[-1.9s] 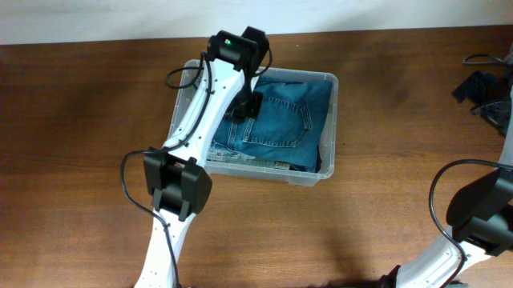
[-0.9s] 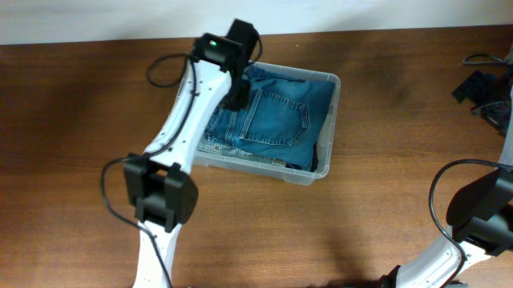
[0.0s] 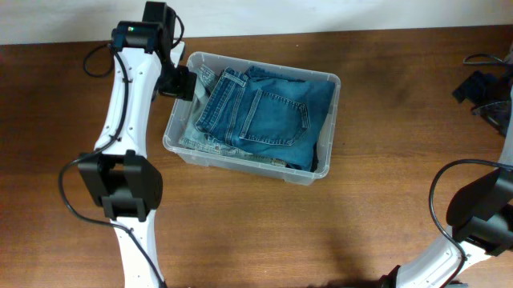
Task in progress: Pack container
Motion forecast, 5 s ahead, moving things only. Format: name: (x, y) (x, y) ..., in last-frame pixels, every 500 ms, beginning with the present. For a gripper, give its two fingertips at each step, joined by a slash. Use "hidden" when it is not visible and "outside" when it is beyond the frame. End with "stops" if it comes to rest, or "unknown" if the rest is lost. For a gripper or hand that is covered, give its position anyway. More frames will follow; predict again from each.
clear plastic bin: (253, 118) (253, 118) (253, 118) (253, 118) (253, 118) (251, 115) (252, 110) stops
folded blue jeans: (267, 115) (267, 115) (267, 115) (267, 115) (267, 115) (264, 111) (261, 105) (261, 101) stops
robot's left gripper: (152, 90)/(188, 96) (164, 95)/(191, 100) (176, 99)/(190, 102) (177, 99)/(190, 102) (179, 99)/(187, 100) (180, 103)/(183, 103) (178, 107)/(180, 107) (177, 112)/(179, 112) (176, 109)/(178, 109) (174, 107)/(179, 106) (146, 91)/(185, 87)

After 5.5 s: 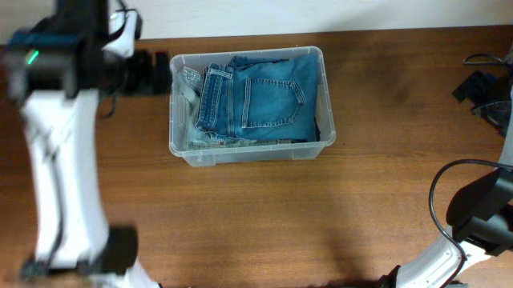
robot's left gripper: (124, 83)/(172, 79) (101, 152)/(158, 153) (122, 196)/(172, 197) (141, 176)/(186, 192) (147, 169)/(192, 187) (138, 170)/(187, 183) (142, 171)/(189, 184) (151, 178)/(193, 192) stops
robot's right gripper: (466, 102)/(501, 130) (466, 102)/(501, 129) (466, 102)/(501, 129) (466, 102)/(501, 129) (466, 102)/(501, 129) (466, 102)/(501, 129) (466, 102)/(501, 129) (466, 102)/(501, 129) (466, 102)/(501, 129) (466, 102)/(501, 129) (458, 92)/(495, 119)

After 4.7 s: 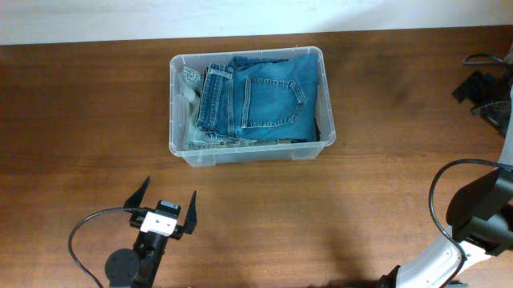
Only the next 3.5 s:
robot's right gripper: (466, 102)/(501, 129) (441, 69)/(484, 96) (428, 83)/(482, 110) (415, 123)/(460, 144) (382, 158)/(422, 167) (374, 164)/(417, 166) (368, 171)/(410, 174) (368, 172)/(410, 174)

